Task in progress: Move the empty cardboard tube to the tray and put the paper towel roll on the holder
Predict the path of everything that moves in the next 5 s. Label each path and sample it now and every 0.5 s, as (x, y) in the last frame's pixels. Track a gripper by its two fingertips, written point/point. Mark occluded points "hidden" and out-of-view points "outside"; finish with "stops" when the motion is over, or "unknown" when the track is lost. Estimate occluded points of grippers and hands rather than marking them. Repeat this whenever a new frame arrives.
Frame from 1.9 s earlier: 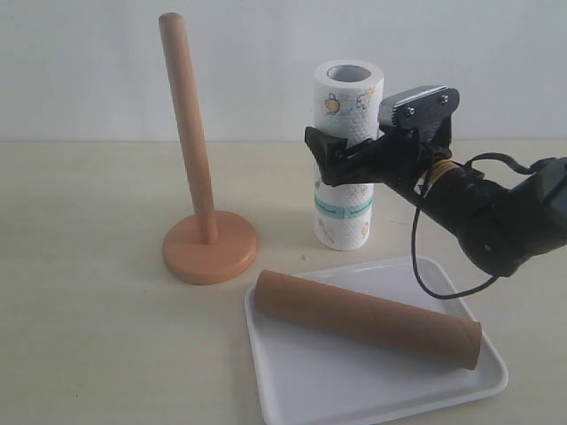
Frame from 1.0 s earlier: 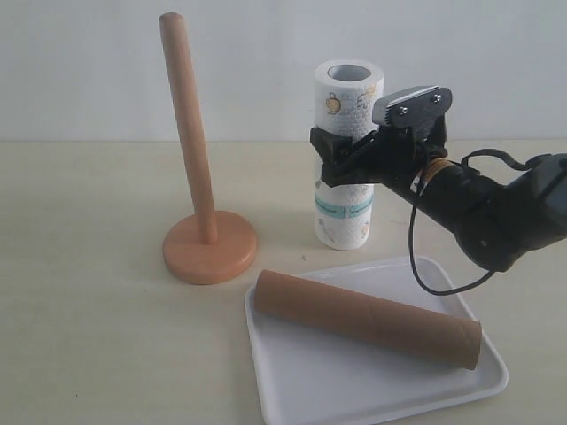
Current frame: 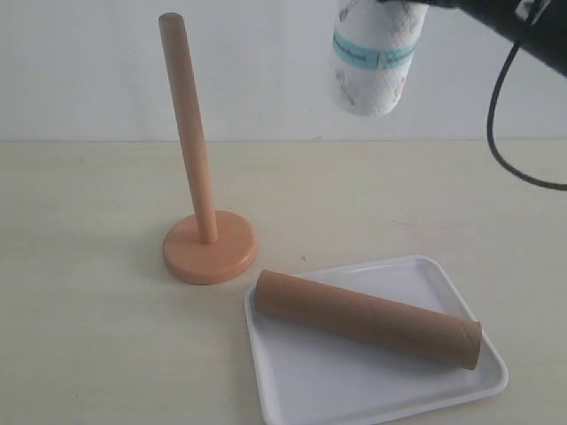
white printed paper towel roll: (377, 42) hidden hidden hidden (172, 3) (171, 5) (173, 22) (177, 46) (182, 69) (189, 91) (195, 112)
robot's right gripper: outside outside outside outside outside outside outside outside outside (137, 25)/(204, 9) (155, 82)/(215, 69)

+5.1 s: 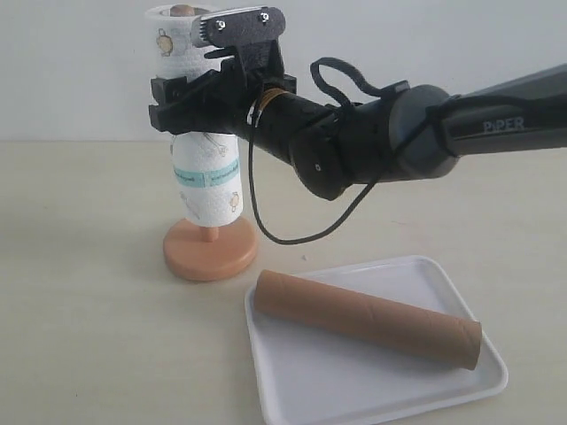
white printed paper towel roll: (197, 117) (207, 141) (211, 148) stops
wooden paper towel holder: (205, 171) (212, 166) (217, 165) stops
robot's right gripper: (157, 86)/(216, 73) (168, 112)/(224, 99) (171, 114)/(227, 102) (168, 109)/(232, 96) (158, 40)/(230, 23) outside outside outside (340, 25)/(340, 25) (382, 103)/(382, 103) (385, 131)/(385, 131)

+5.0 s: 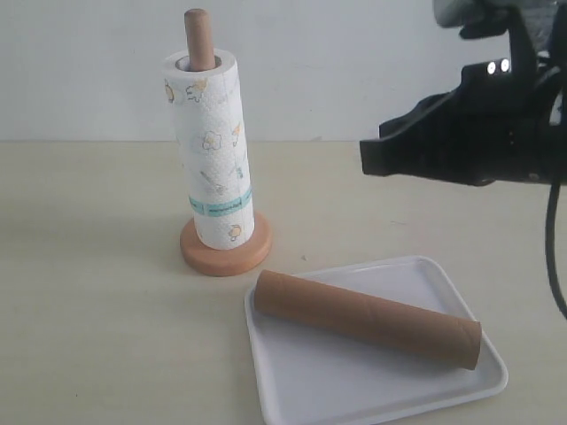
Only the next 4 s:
robot's right gripper: (385, 131)/(385, 131) (408, 200)/(409, 199) outside outside outside outside stops

